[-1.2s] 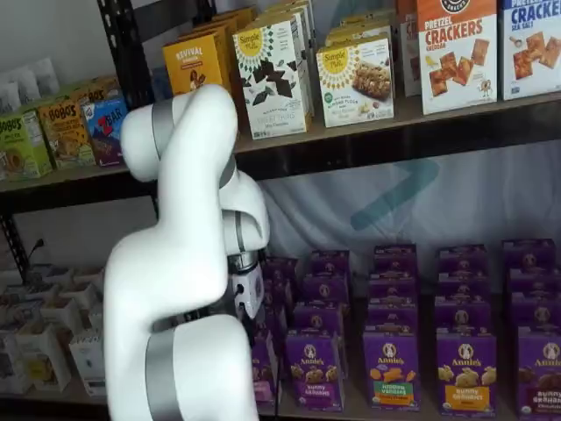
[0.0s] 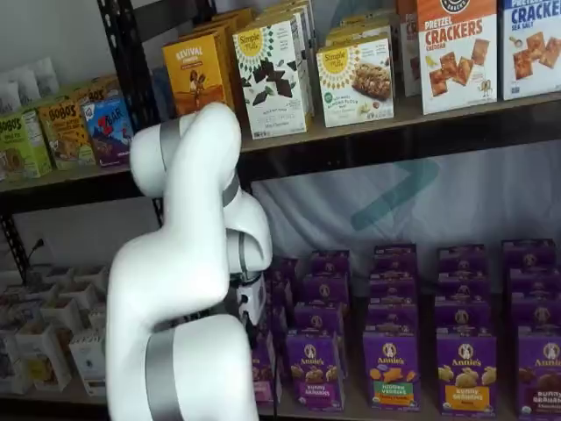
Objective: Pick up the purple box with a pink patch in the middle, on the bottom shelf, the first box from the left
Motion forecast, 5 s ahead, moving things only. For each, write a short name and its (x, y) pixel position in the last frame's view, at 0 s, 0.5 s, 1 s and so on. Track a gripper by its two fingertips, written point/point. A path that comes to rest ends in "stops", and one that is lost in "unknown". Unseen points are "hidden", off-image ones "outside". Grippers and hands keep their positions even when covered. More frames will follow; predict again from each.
gripper: (253, 345)/(262, 319) (256, 351)/(264, 324) (256, 358)/(264, 331) (257, 362)/(265, 335) (257, 364)/(265, 338) (257, 363)/(264, 343) (257, 364)/(264, 344) (258, 363)/(264, 346) stops

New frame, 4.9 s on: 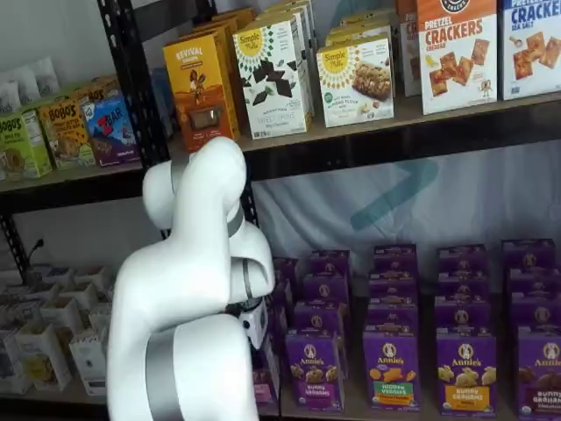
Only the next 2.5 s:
gripper: (260, 363)/(264, 349) (261, 362)/(264, 351) (261, 362)/(264, 351) (258, 361)/(262, 350) (258, 353)/(262, 342) (261, 347)/(264, 335)

